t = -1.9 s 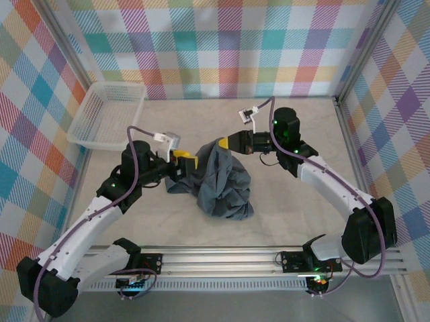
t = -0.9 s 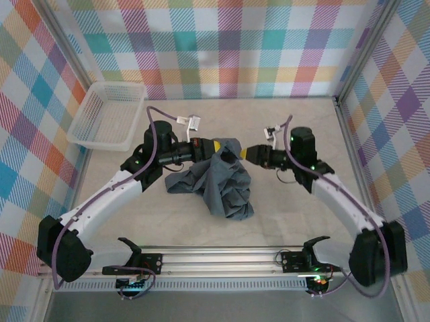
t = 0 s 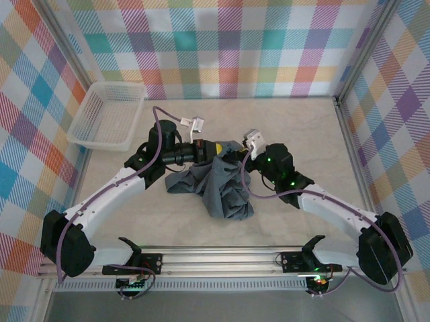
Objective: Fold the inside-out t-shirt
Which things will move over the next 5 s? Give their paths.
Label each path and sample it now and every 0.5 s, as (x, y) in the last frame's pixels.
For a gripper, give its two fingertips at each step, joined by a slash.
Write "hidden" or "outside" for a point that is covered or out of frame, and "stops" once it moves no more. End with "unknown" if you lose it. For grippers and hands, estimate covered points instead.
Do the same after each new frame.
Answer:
grey t-shirt: (218, 180) (216, 180) (217, 182) (217, 183) (215, 180) (216, 178) (219, 180) (221, 180) (220, 180) (213, 175) (204, 189)
robot's left gripper: (220, 148)/(220, 148) (196, 148)/(203, 150) (209, 165)/(209, 165) (207, 164)/(218, 165) (196, 157)/(197, 157) (196, 159)/(196, 159) (176, 150)/(180, 150) (225, 165)/(235, 166) (233, 164)/(241, 165) (197, 135)/(197, 135) (111, 153)/(125, 149)
robot's right gripper: (237, 147)/(243, 143) (219, 148)/(219, 148) (218, 151)/(218, 151) (218, 151)/(218, 151) (226, 151)/(227, 151) (248, 156)/(248, 156) (268, 149)/(269, 149) (253, 149)/(253, 149) (252, 149)/(252, 149) (240, 148)/(240, 148) (184, 159)/(191, 157)

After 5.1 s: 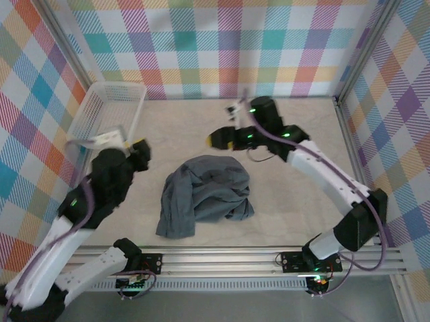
grey t-shirt: (202, 193) (202, 192) (203, 191) (204, 190) (205, 189) (205, 188) (206, 187) (208, 181) (209, 180) (210, 178) (211, 177)
robot's left gripper: (128, 144)/(143, 141) (208, 164)/(223, 167) (199, 144)/(199, 144) (175, 135)/(184, 135) (182, 165)/(194, 164) (184, 190)/(198, 191) (188, 196)/(188, 196) (182, 179)/(182, 179) (187, 173)/(188, 173) (189, 161)/(190, 161) (175, 158)/(186, 160)
robot's right gripper: (207, 143)/(215, 143) (240, 172)/(248, 176) (240, 142)/(241, 142) (213, 149)/(213, 149) (221, 151)/(232, 151) (206, 188)/(216, 186) (219, 177)/(219, 177) (230, 178)/(241, 175) (193, 183)/(201, 174) (202, 172)/(202, 172) (213, 155)/(213, 155)

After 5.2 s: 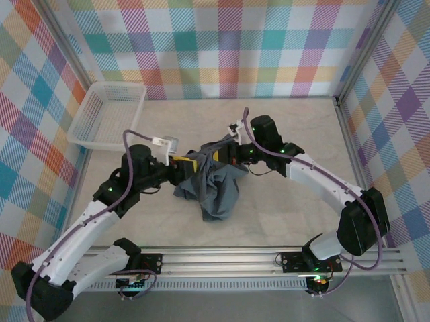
robot's left gripper: (190, 161)/(197, 163) (212, 174)/(213, 174) (198, 154)/(199, 154) (200, 163)/(200, 163) (199, 162)/(199, 162) (197, 128)/(197, 128) (190, 140)/(196, 138) (202, 149)/(212, 143) (200, 130)/(200, 130) (206, 133)/(206, 133) (206, 134)/(206, 134)
robot's right gripper: (214, 157)/(215, 157) (216, 157)/(216, 157) (242, 164)/(244, 166) (233, 168)/(247, 153) (215, 176)/(217, 173) (231, 154)/(231, 154) (230, 147)/(230, 147) (226, 148)/(226, 148) (244, 147)/(244, 147) (229, 158)/(237, 152) (211, 148)/(217, 143)

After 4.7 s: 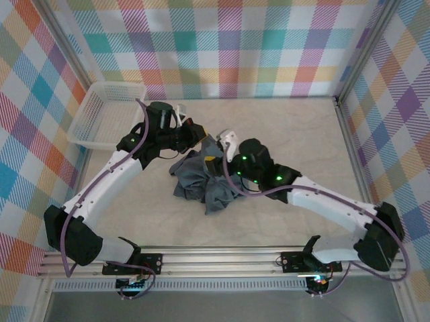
robot's left gripper: (206, 134)/(206, 134) (205, 134)/(205, 134) (210, 130)/(211, 130) (209, 143)/(215, 142) (228, 157)/(231, 156) (220, 140)/(220, 140) (227, 167)/(227, 167) (195, 185)/(208, 187) (205, 174)/(217, 175) (208, 167)/(219, 170) (228, 177)/(236, 179)
robot's right gripper: (208, 157)/(220, 147) (220, 144)/(220, 144) (221, 140)/(221, 140) (235, 131)/(235, 132) (235, 132)/(235, 132) (260, 141)/(263, 147) (236, 152)/(246, 162) (234, 172)/(244, 176) (230, 206)/(237, 206) (250, 188)/(250, 188) (254, 190)/(254, 190)

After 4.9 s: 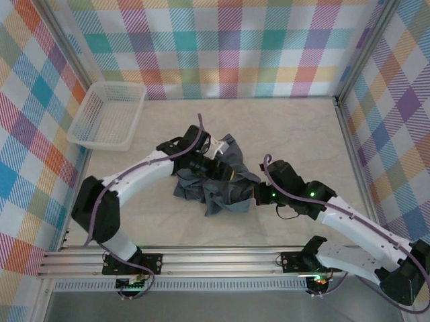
grey t-shirt: (216, 176) (216, 176) (216, 178) (218, 181) (219, 181) (217, 176) (212, 167) (209, 166) (204, 161) stops
robot's left gripper: (223, 174)/(232, 177) (242, 175)/(243, 175) (232, 143)/(232, 143) (234, 165)/(239, 169) (225, 175)/(232, 178) (214, 162)/(214, 162) (211, 151)/(211, 151) (211, 150)/(211, 150) (195, 135)/(195, 135) (197, 143)/(197, 143) (197, 143)/(197, 143)
robot's right gripper: (255, 191)/(255, 191) (254, 188)/(254, 188) (266, 188)/(266, 188) (267, 189)/(278, 190) (244, 189)/(258, 188) (253, 195)/(253, 195) (242, 201)/(255, 200) (236, 197)/(239, 196) (243, 208)/(249, 208) (236, 176)/(243, 175) (238, 181)/(239, 181)

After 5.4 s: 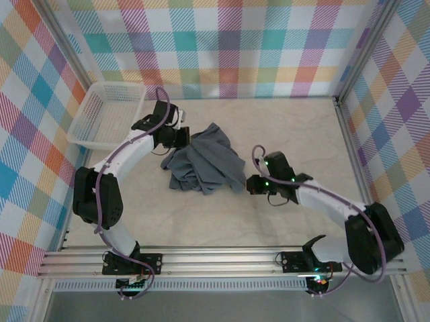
grey t-shirt: (204, 162) (212, 167) (211, 167) (209, 166) (206, 164) (205, 163) (203, 161) (210, 158) (217, 154) (216, 139) (214, 121)
robot's left gripper: (186, 140)/(187, 140) (192, 142)/(193, 142) (207, 180)/(211, 181) (200, 163)/(200, 163) (201, 157)/(202, 157) (202, 154)/(202, 154) (198, 139)/(205, 139) (167, 176)/(189, 173) (182, 166)/(183, 165) (147, 48)/(147, 47) (181, 56)/(182, 56)
robot's right gripper: (247, 186)/(247, 186) (250, 186)/(257, 185) (254, 196)/(264, 195) (247, 196)/(258, 193) (229, 202)/(239, 197) (221, 201)/(228, 199) (230, 192)/(230, 192) (247, 131)/(247, 131) (253, 121)/(253, 121) (318, 81)/(318, 81) (317, 93)/(317, 93)

